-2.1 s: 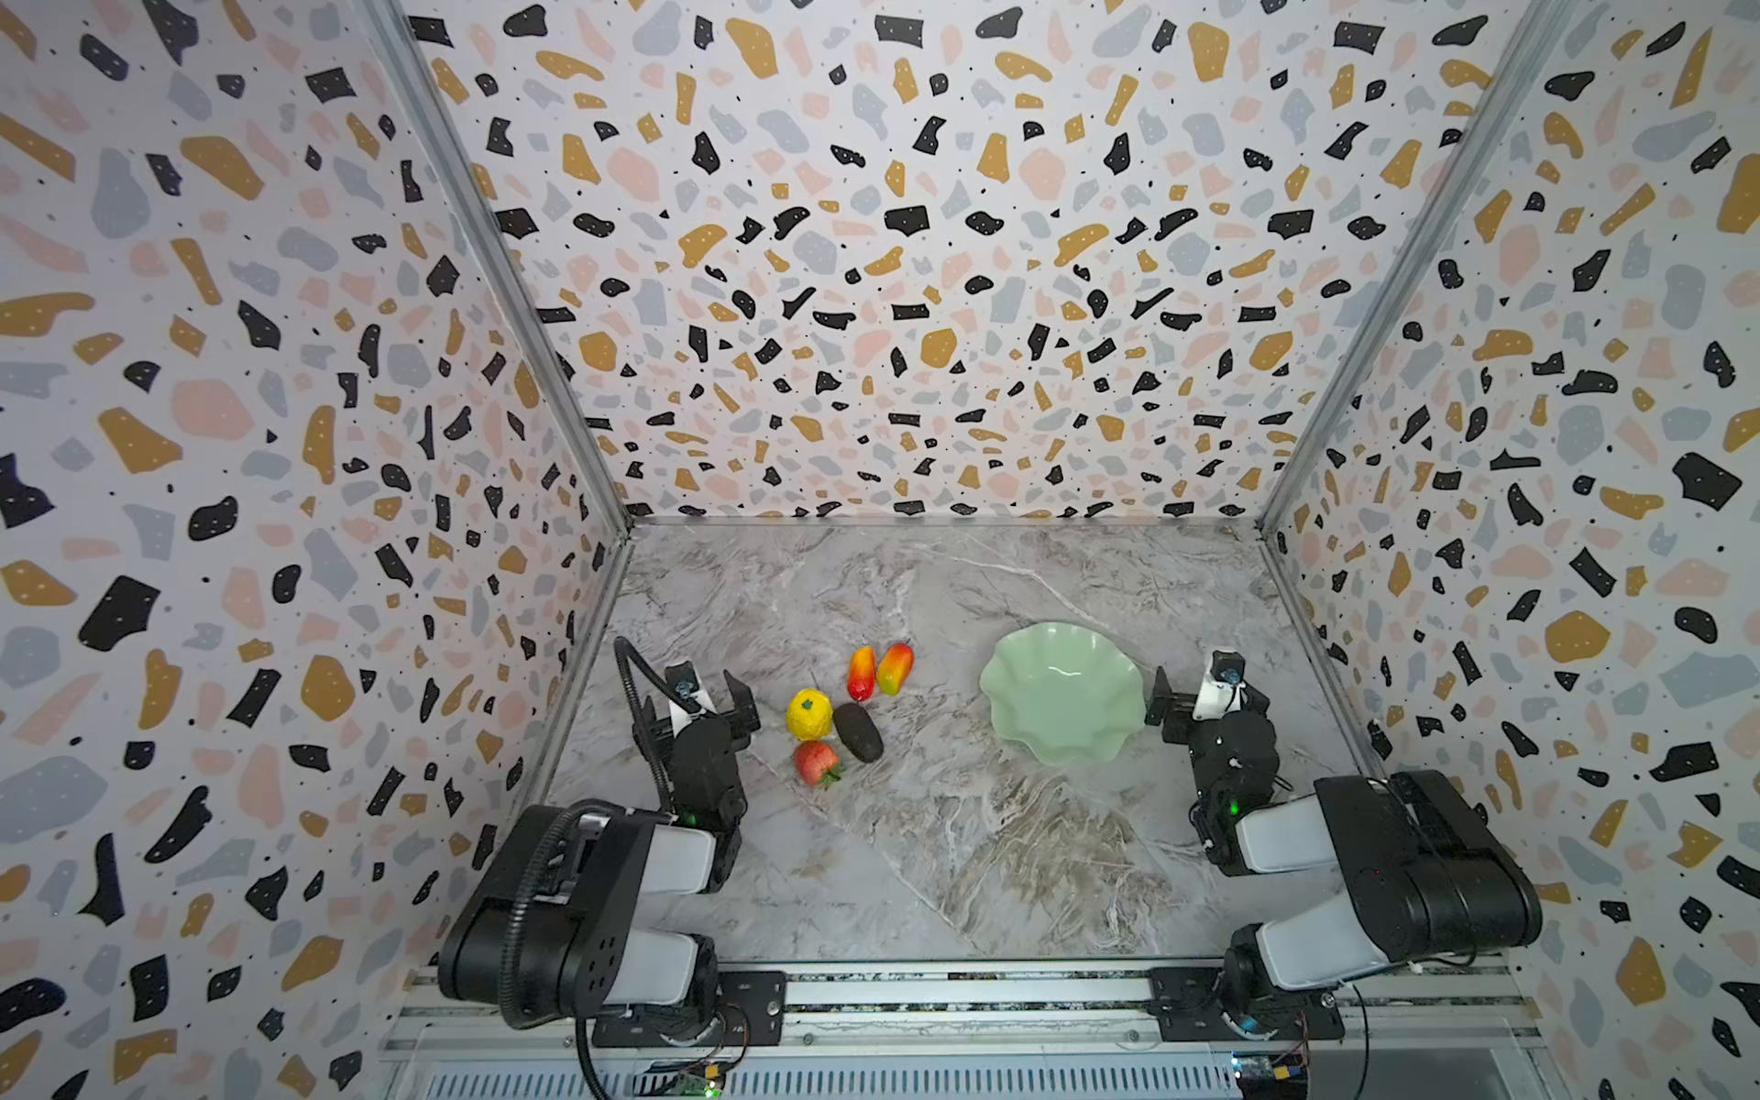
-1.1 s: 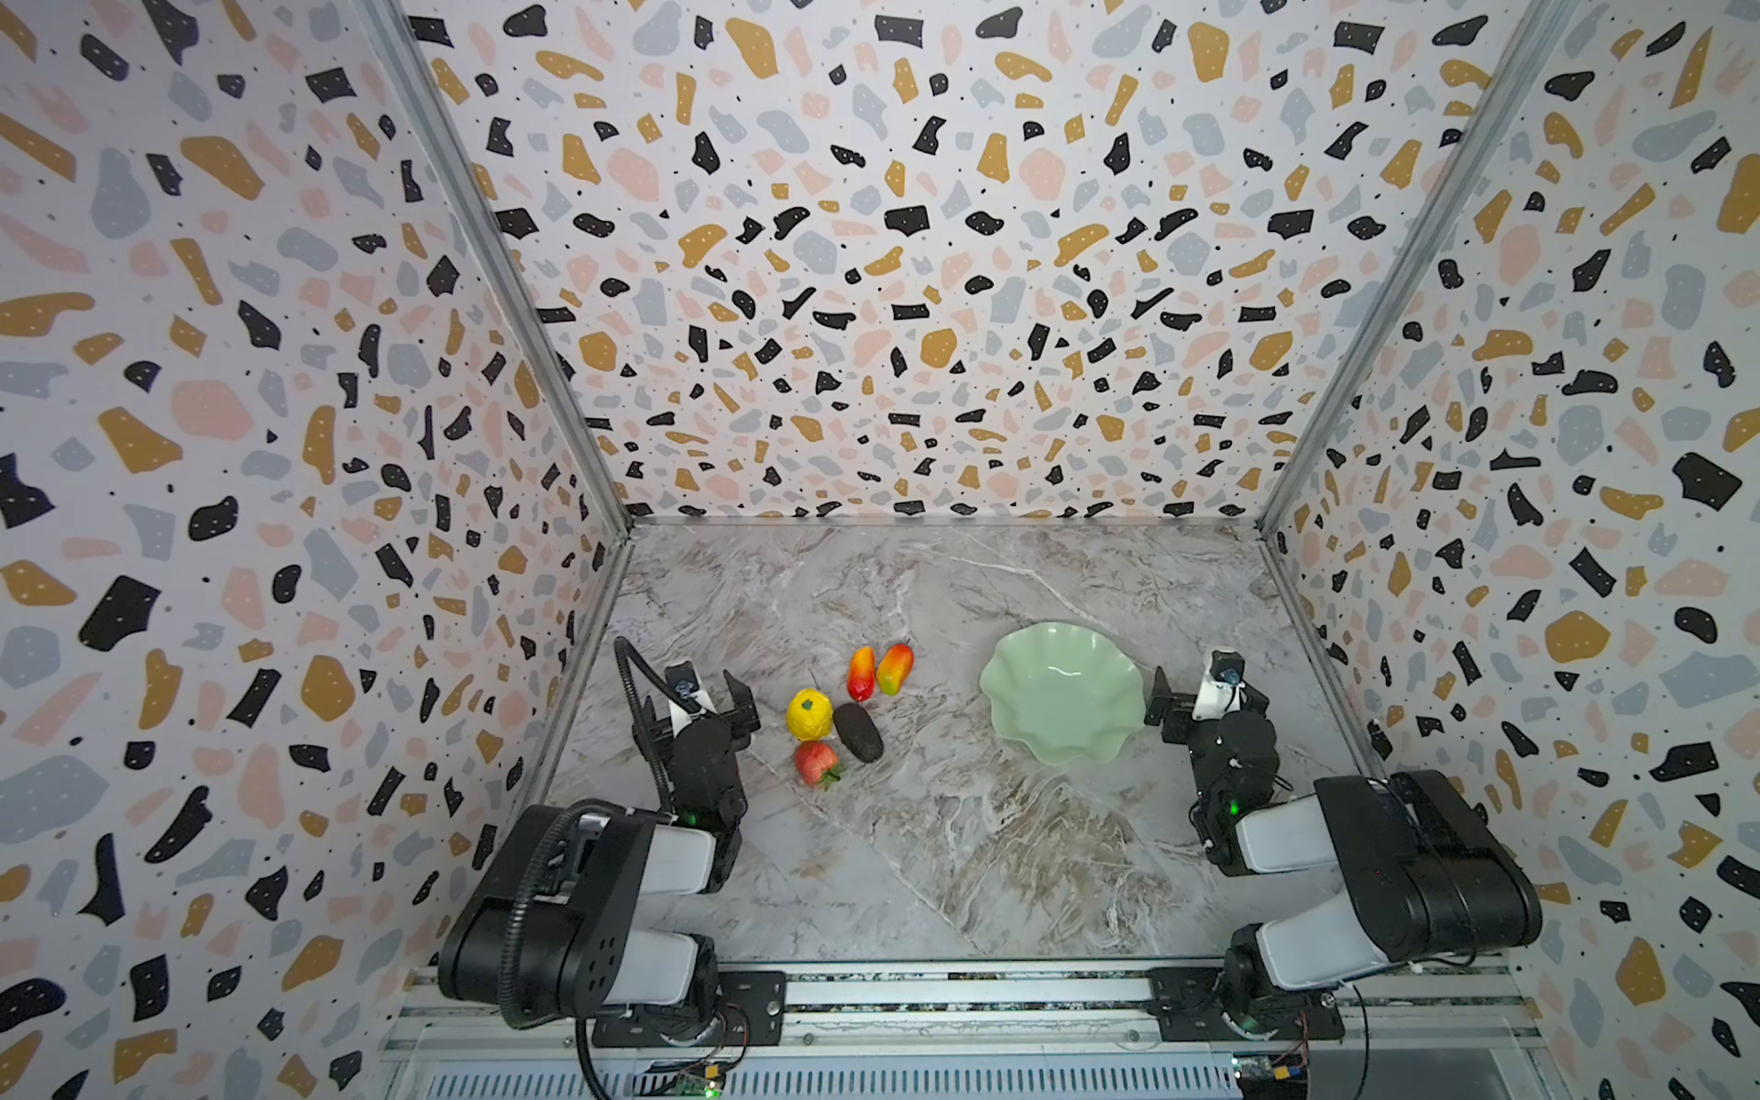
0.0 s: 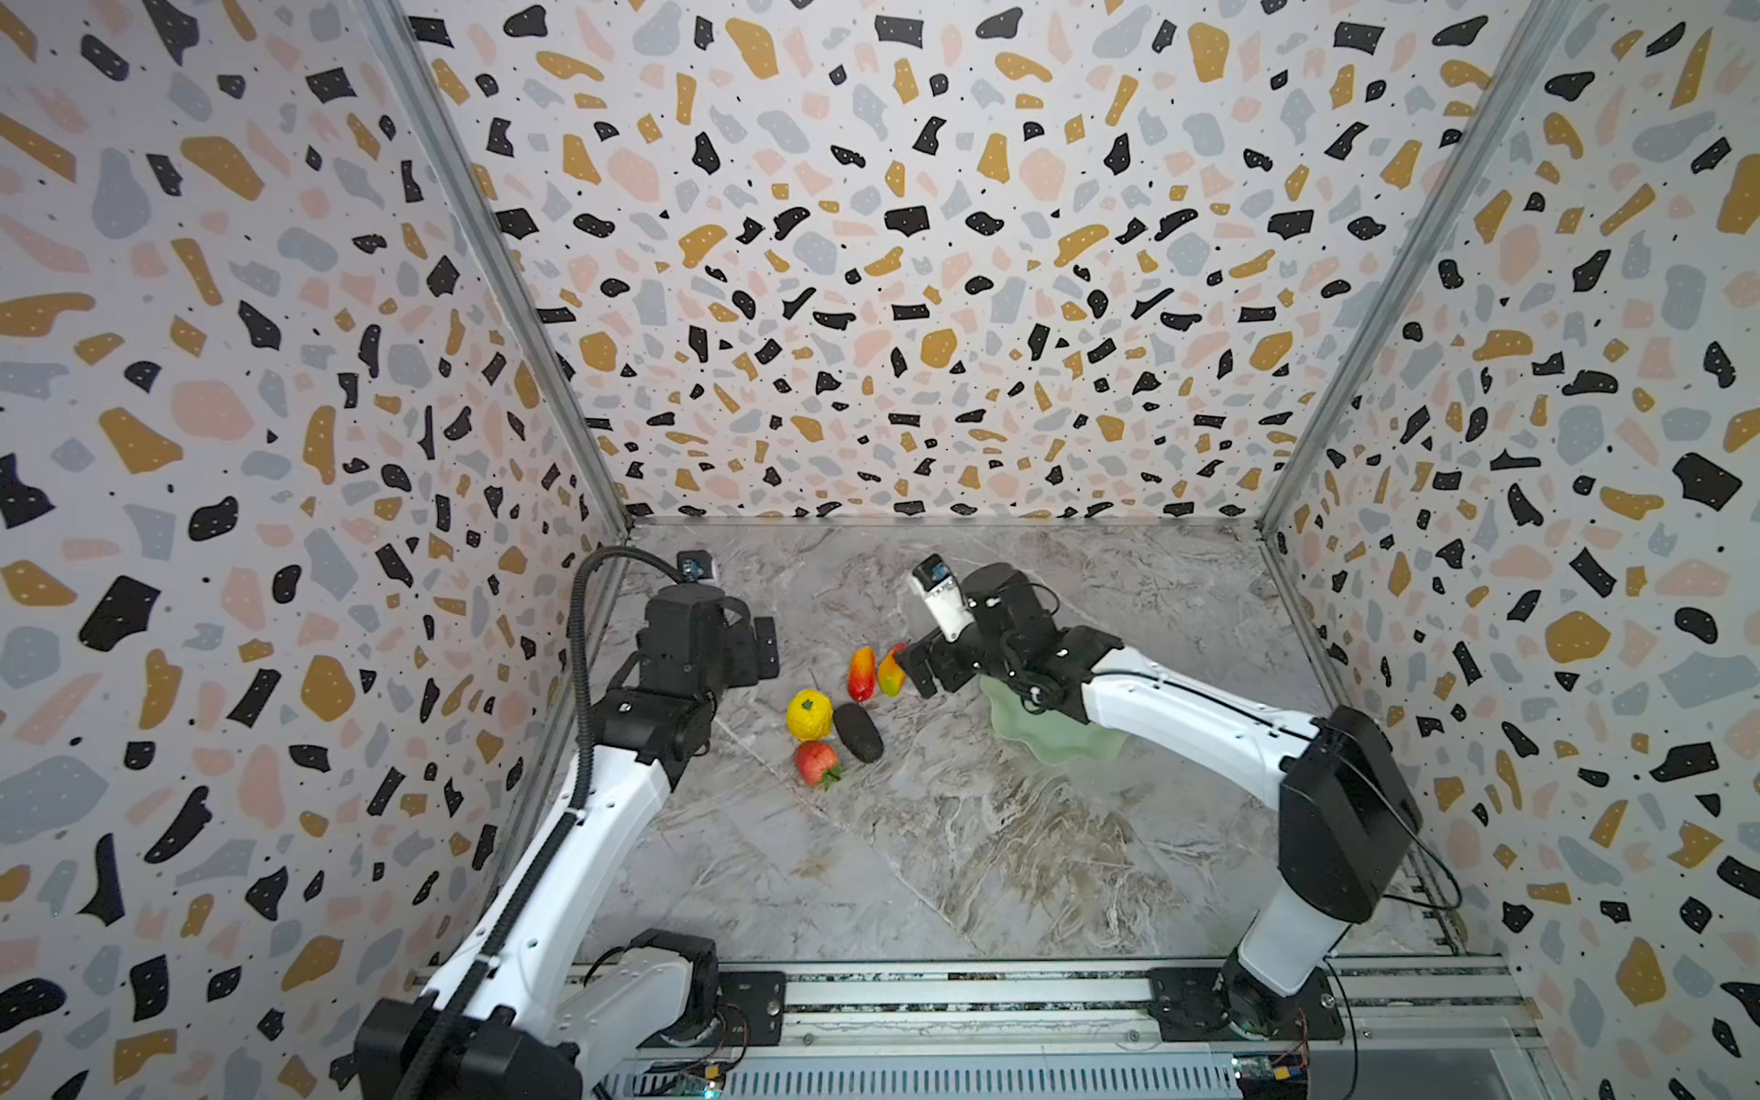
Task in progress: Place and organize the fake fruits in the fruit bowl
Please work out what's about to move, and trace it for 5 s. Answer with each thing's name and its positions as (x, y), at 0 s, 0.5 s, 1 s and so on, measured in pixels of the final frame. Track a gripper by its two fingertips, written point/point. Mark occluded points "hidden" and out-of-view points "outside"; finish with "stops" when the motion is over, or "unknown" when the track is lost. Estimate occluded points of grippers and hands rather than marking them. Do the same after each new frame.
dark avocado: (858, 731) (858, 731) (858, 731) (860, 729) (903, 698) (1038, 653) (1061, 698) stops
right gripper: (924, 693)/(897, 654) (866, 742)/(836, 707) (869, 756)/(834, 719) (868, 751)/(838, 720) (912, 723)/(881, 684) (1039, 680)/(1017, 632) (1061, 727)/(1038, 682) (1016, 709)/(993, 663) (925, 676)/(911, 633) (885, 674)/(875, 634) (888, 680)/(878, 643)

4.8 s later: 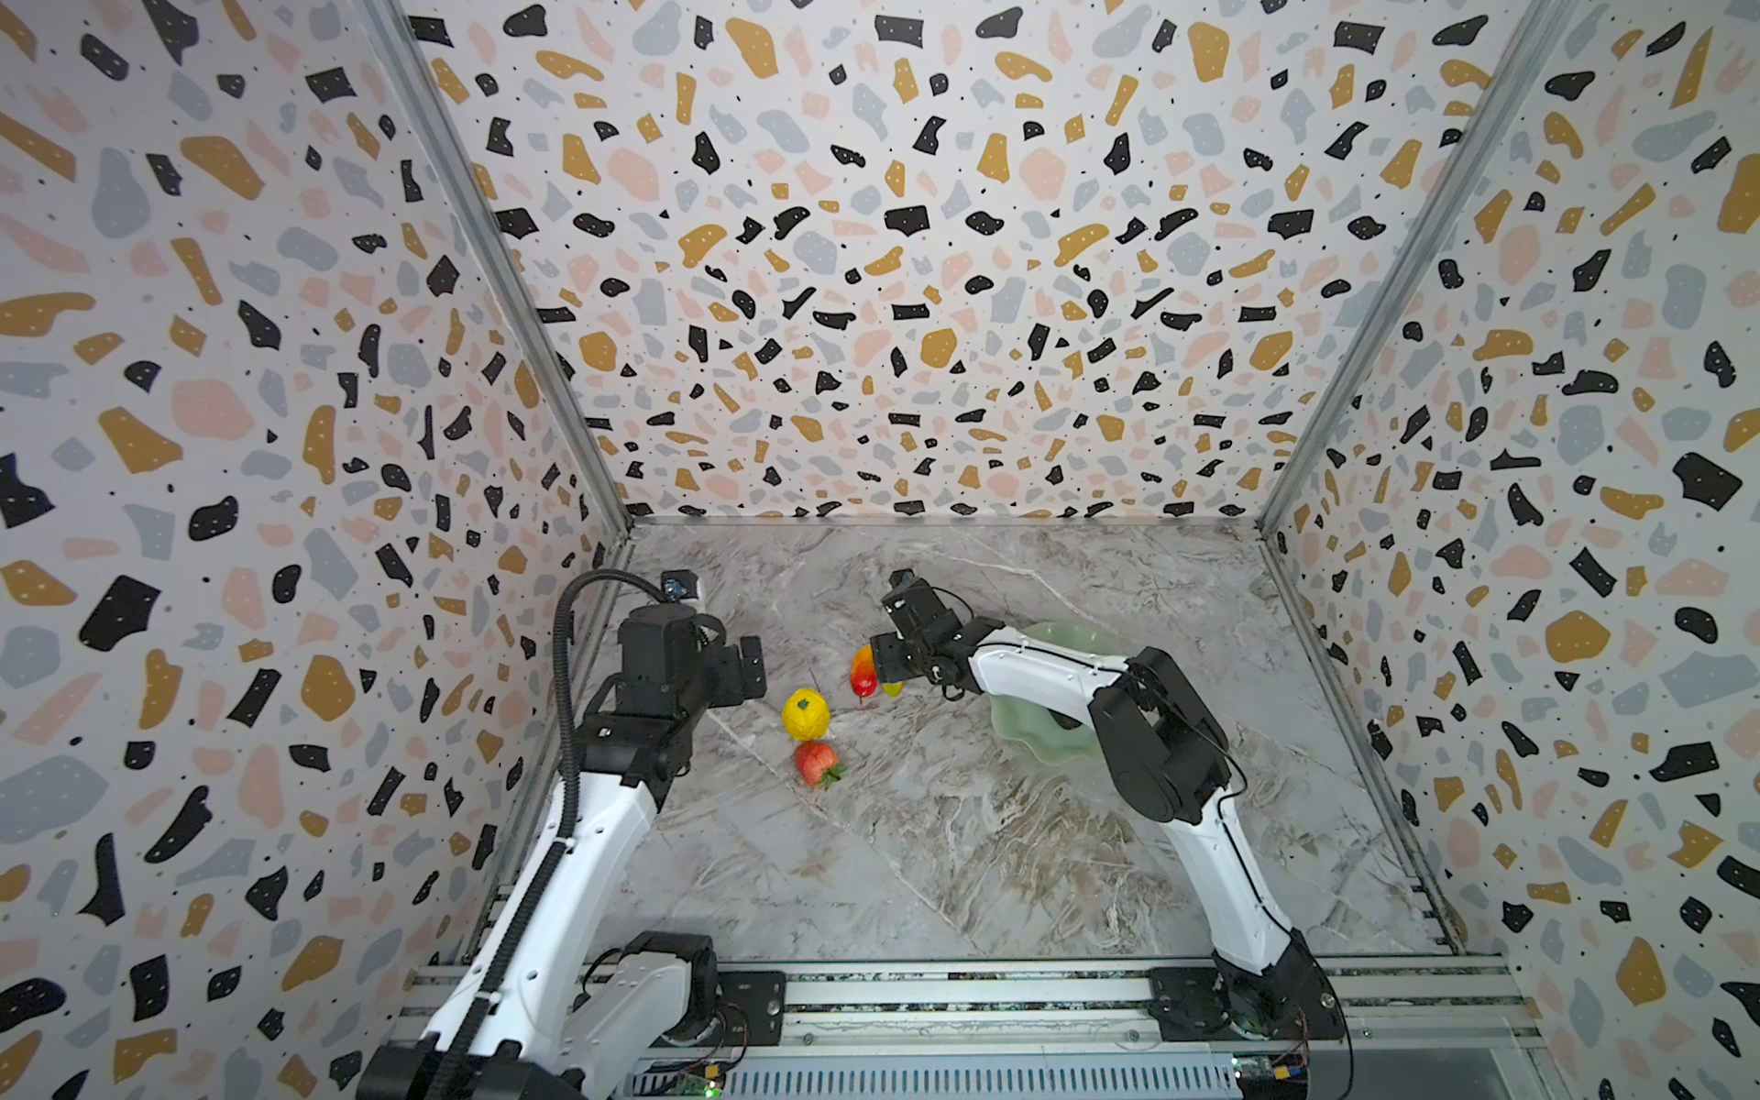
red-yellow mango: (894, 665) (902, 668) (950, 630) (1021, 643) hidden hidden (1029, 704) stops
orange-red mango: (863, 671) (855, 671) (855, 671) (855, 671) (855, 671) (855, 671) (855, 671) (855, 671) (855, 671) (859, 673) (940, 624)
right gripper: (885, 679)/(875, 641) (891, 682)/(883, 646) (944, 660)/(933, 620) (1019, 679)/(1007, 638) (1023, 723)/(1012, 682) (1023, 729)/(1009, 685) (967, 702)/(953, 658) (892, 682)/(875, 643) (843, 694)/(824, 653) (851, 692)/(836, 656) (939, 656)/(922, 616)

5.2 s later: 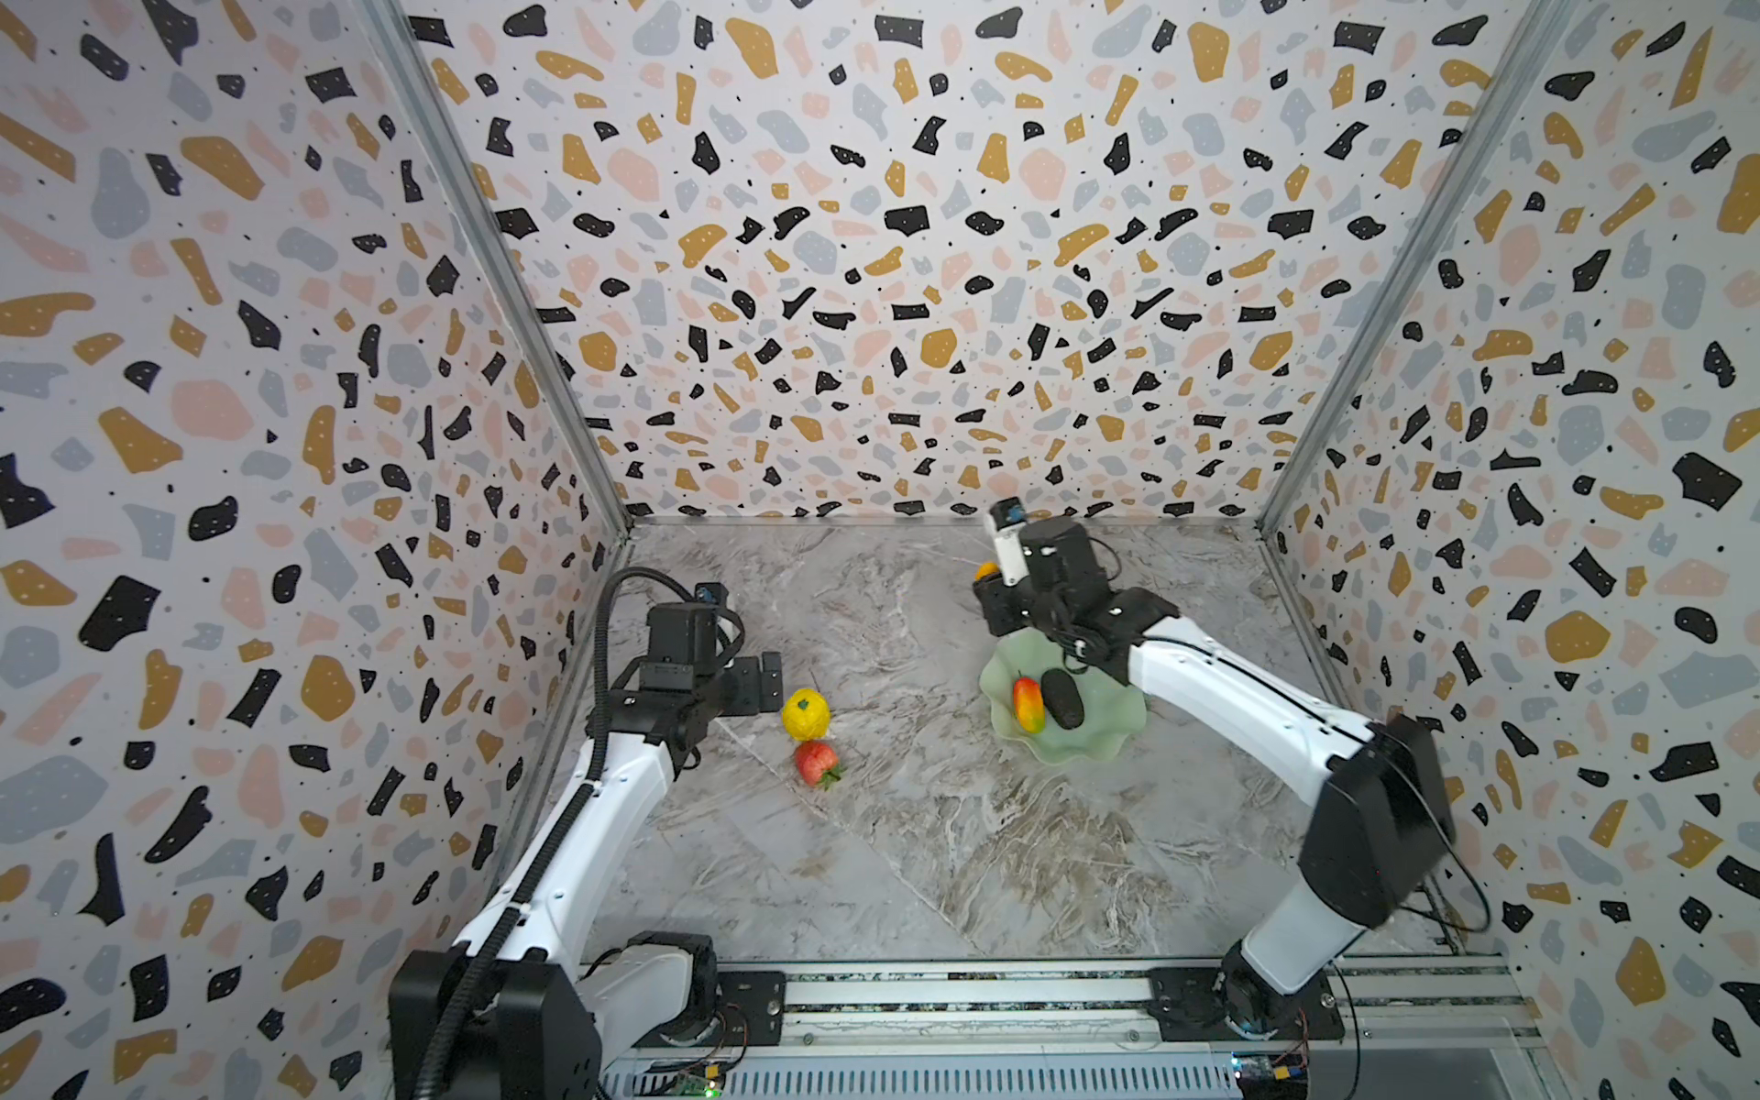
orange-red mango: (993, 591) hidden hidden (1095, 698) hidden (1095, 698) stops
yellow apple: (806, 715) (806, 715) (806, 715) (806, 715) (806, 715) (806, 715) hidden (855, 698) (1020, 619) hidden hidden
right gripper: (995, 632)/(976, 588) (1105, 698)/(1092, 657) (1093, 709)/(1079, 673) (1064, 713)/(1046, 669) (925, 715)/(898, 673) (806, 726)/(778, 687) (811, 734)/(787, 698) (863, 720)/(833, 685) (1029, 646)/(1009, 602) (1043, 656)/(1029, 618) (1037, 667)/(1020, 627)

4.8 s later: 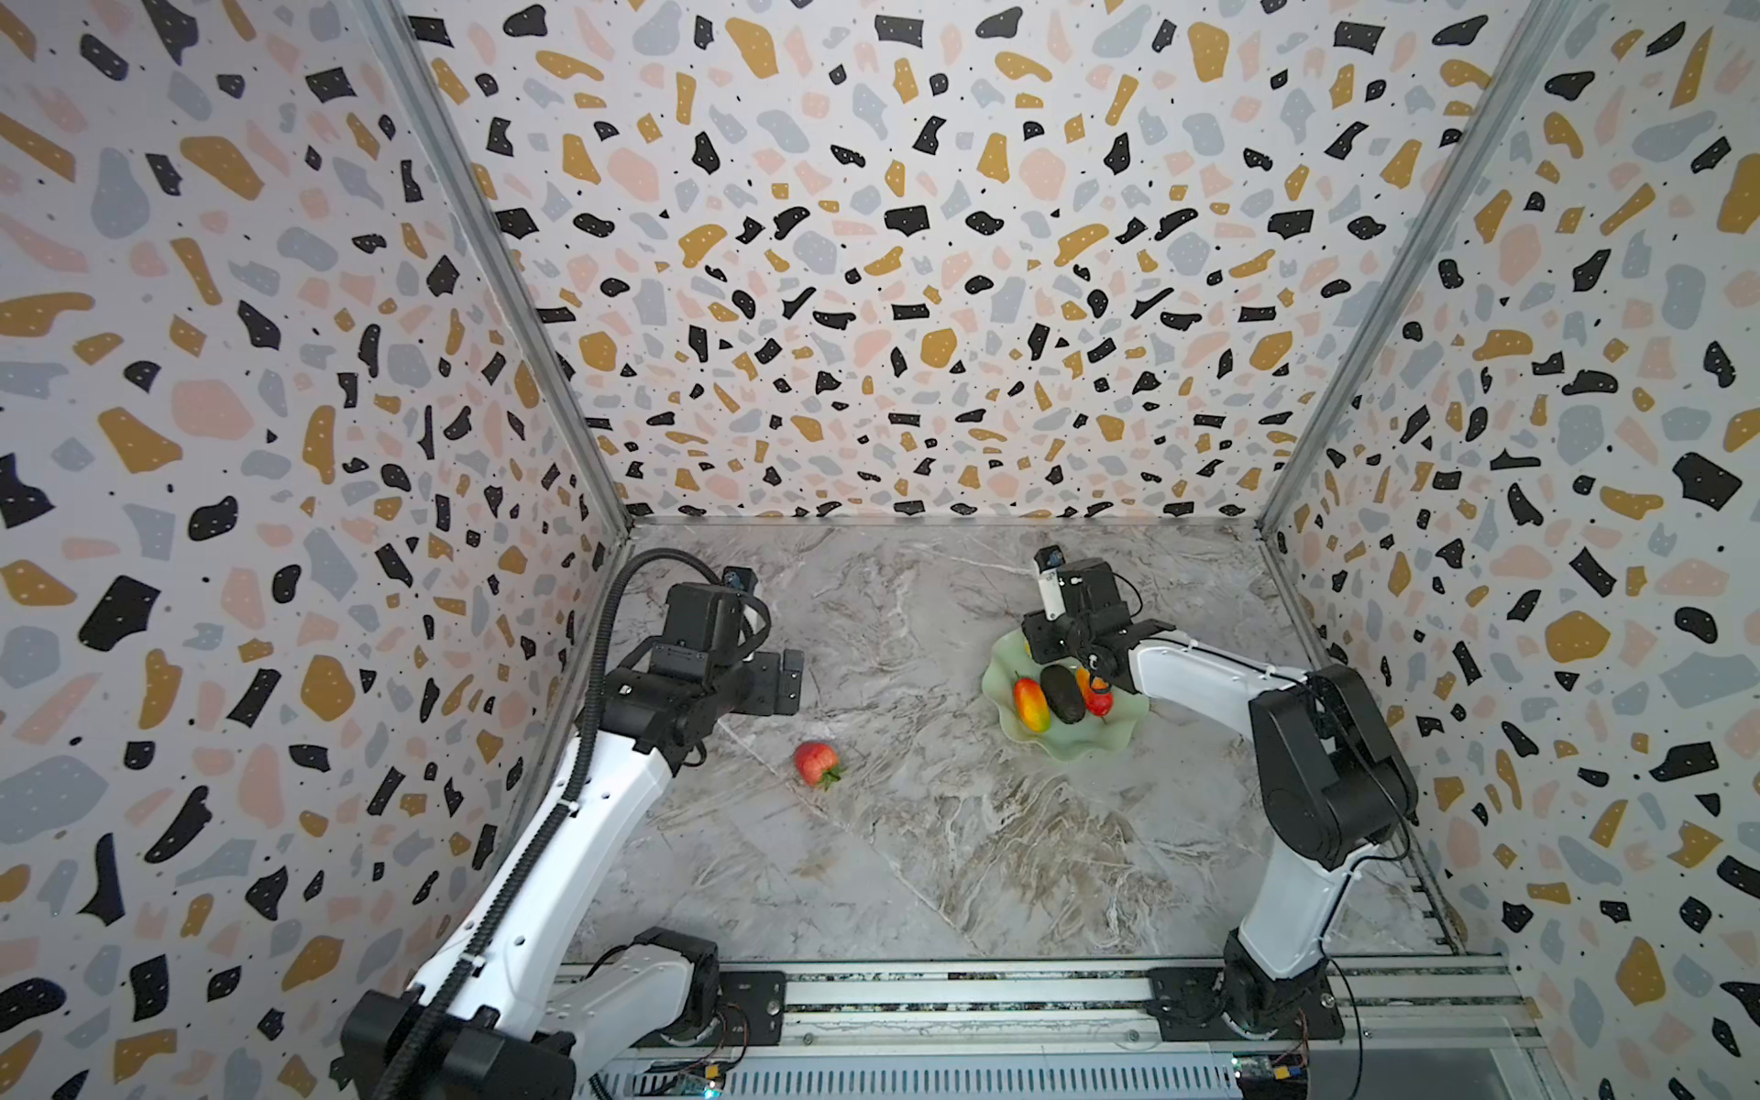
red strawberry: (817, 762) (817, 762) (817, 762) (817, 762) (817, 762) (875, 719) (942, 687) (1045, 698) (1060, 714) stops
left gripper: (792, 707)/(800, 657) (794, 709)/(803, 657) (795, 709)/(803, 660) (792, 715)/(800, 665) (792, 718)/(806, 671) (792, 719)/(803, 669) (792, 720)/(800, 668) (792, 720)/(800, 668) (792, 720)/(800, 670) (796, 703)/(805, 651) (679, 696)/(749, 666)
right gripper: (1039, 660)/(1023, 621) (1032, 677)/(1016, 636) (971, 696)/(941, 649) (858, 795)/(828, 759) (814, 806)/(781, 770) (886, 766)/(856, 726) (961, 734)/(934, 691) (1051, 734)/(1028, 692) (1062, 741)/(1038, 699) (1079, 709)/(1065, 666) (1141, 690)/(1209, 692)

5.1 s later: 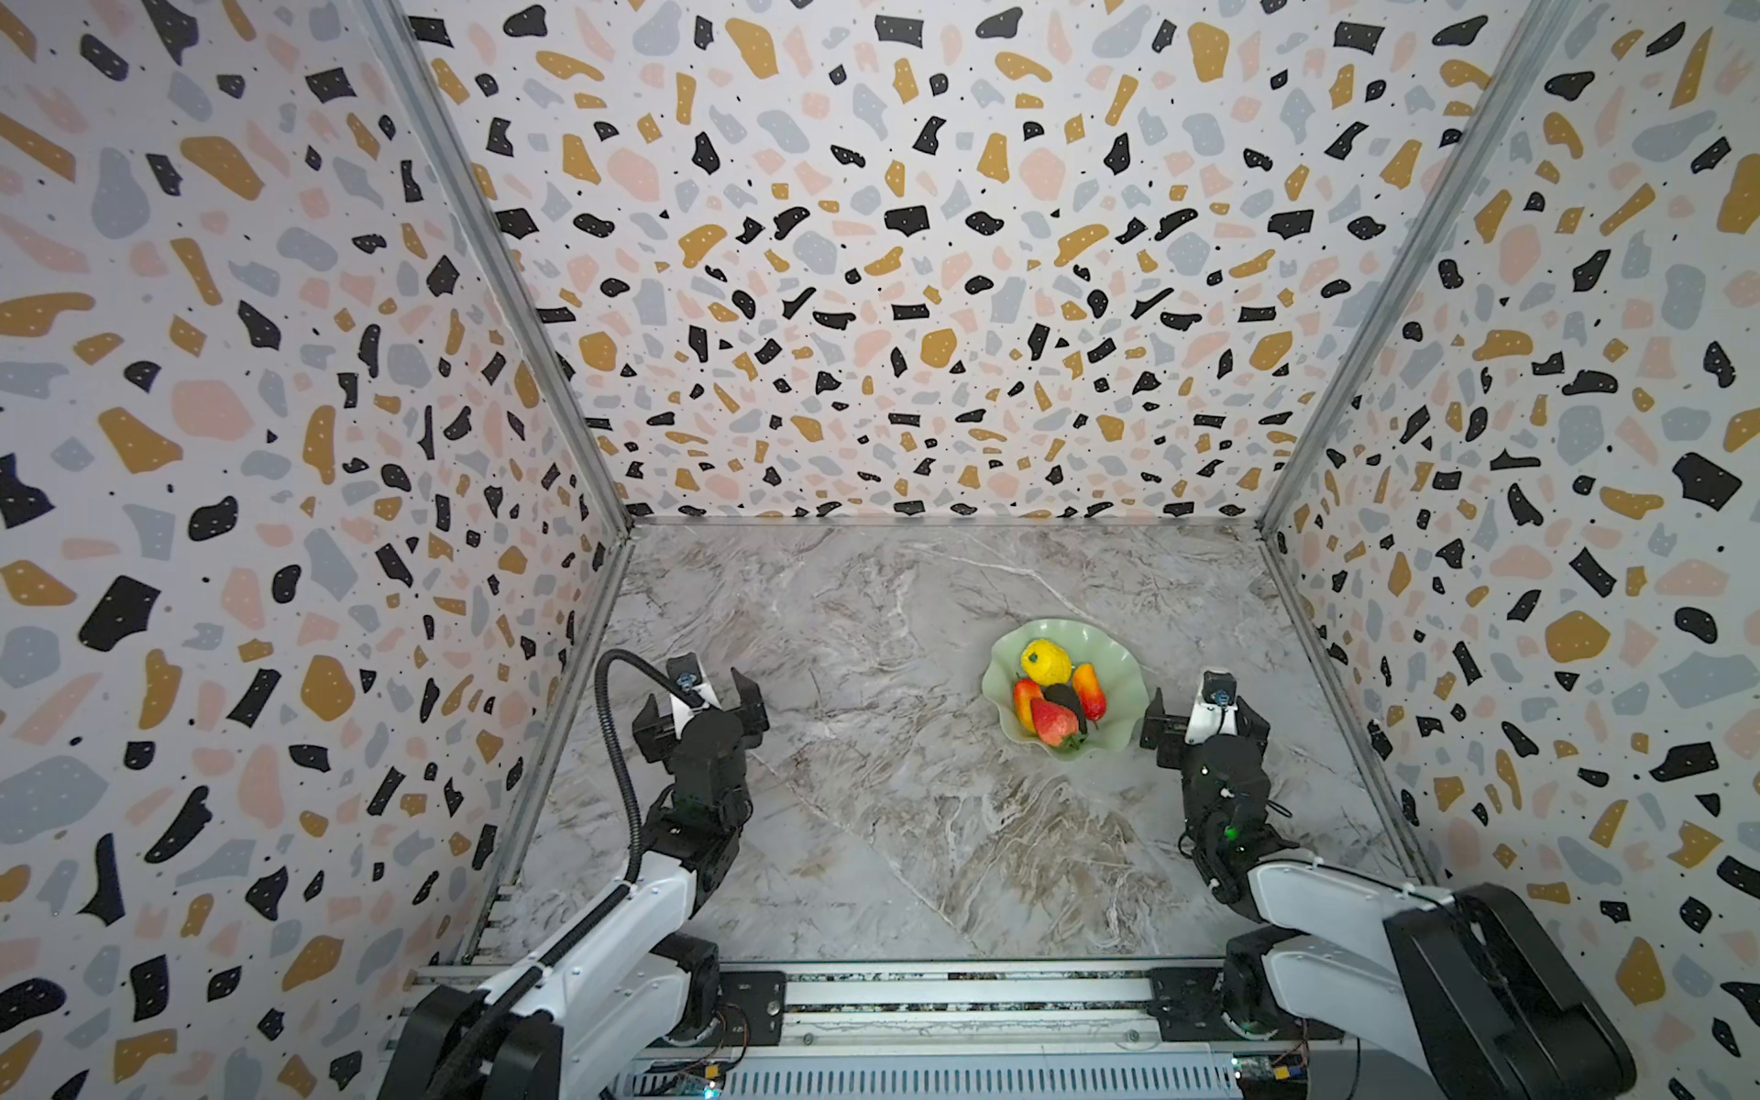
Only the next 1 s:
left gripper: (649, 696)/(734, 671) (630, 729)/(712, 679) (643, 698)/(725, 674)

